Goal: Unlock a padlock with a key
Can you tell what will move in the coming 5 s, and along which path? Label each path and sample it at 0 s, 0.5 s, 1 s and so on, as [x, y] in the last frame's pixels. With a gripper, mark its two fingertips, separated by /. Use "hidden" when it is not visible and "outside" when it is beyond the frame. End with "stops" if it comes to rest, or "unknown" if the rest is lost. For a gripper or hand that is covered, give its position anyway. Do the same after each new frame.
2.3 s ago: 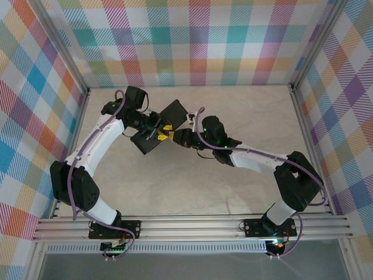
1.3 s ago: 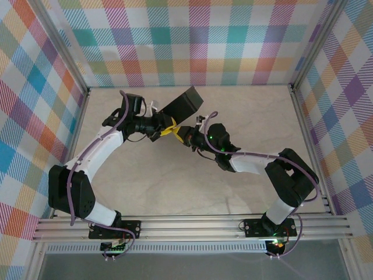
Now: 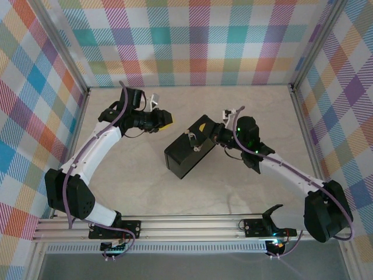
black tin box with Starry Night lid: [191, 146] [191, 146] [191, 146] [191, 146] [189, 147] [186, 150] [184, 147] [183, 141] [182, 136] [181, 133] [181, 131]
small black padlock: [192, 139] [192, 139] hidden hidden hidden [188, 142] [187, 137] [186, 131] [184, 125] [183, 123] [181, 121]
small silver key on a ring: [196, 148] [196, 150] [195, 152] [197, 151] hidden hidden hidden hidden [191, 134] [189, 130] [186, 127]
robot's left gripper: [170, 120]/[174, 119] [163, 132]/[170, 130] [165, 140]/[172, 138] [161, 135]/[169, 134] [169, 120]/[176, 122] [180, 122]/[184, 126] [176, 123]/[180, 129] [161, 122]/[167, 127] [163, 135]/[169, 138] [170, 137]/[174, 139] [170, 135]/[174, 137]
robot's right gripper: [201, 124]/[202, 125] [191, 137]/[199, 136] [189, 141]/[199, 137] [193, 138]/[200, 134] [201, 137]/[206, 134] [195, 142]/[198, 139] [186, 134]/[188, 132] [184, 124]/[187, 125] [185, 122]/[188, 123] [182, 117]/[186, 118] [178, 114]/[182, 115]

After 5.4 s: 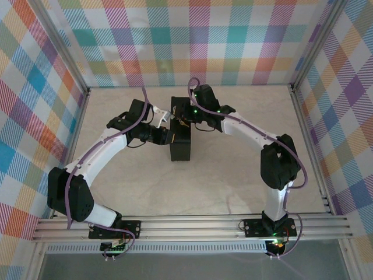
small black padlock: [180, 120] [202, 112] [223, 125] [236, 141] [236, 142] hidden hidden hidden hidden hidden [236, 142]
small silver key on a ring: [184, 124] [205, 117] [225, 129] [236, 145] [233, 146] stops
robot's left gripper: [171, 135]/[174, 136] [166, 129]/[173, 131] [152, 120]/[163, 121] [139, 118]/[151, 117] [135, 128]/[148, 125] [133, 131]/[149, 127] [130, 133]/[151, 128] [127, 133]/[148, 127] [127, 133]/[147, 127] [129, 132]/[147, 127] [135, 139]/[151, 134]
robot's right gripper: [177, 108]/[181, 109] [189, 98]/[193, 100] [230, 123]/[234, 124] [233, 133]/[249, 138] [199, 118]/[219, 120] [178, 116]/[199, 116] [170, 119]/[191, 118] [170, 119]/[192, 117] [172, 120]/[194, 117] [172, 126]/[193, 122] [179, 125]/[195, 127]

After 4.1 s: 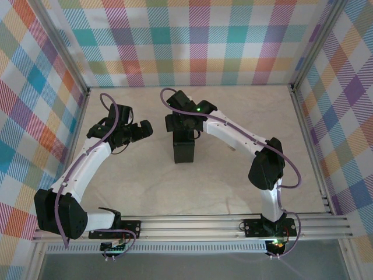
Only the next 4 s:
robot's left gripper: [127, 133]/[147, 127] [130, 133]/[147, 128] [137, 138]/[153, 133] [150, 126]/[166, 123] [148, 129]/[164, 125] [149, 125]/[166, 121] [107, 128]/[129, 125] [112, 140]/[132, 138] [115, 138]/[135, 136]
robot's right gripper: [172, 120]/[194, 117] [173, 125]/[192, 122] [180, 124]/[195, 129] [184, 125]/[194, 131] [186, 129]/[200, 135] [191, 129]/[207, 133] [234, 117]/[254, 119] [243, 125]/[263, 125] [247, 130]/[268, 128]

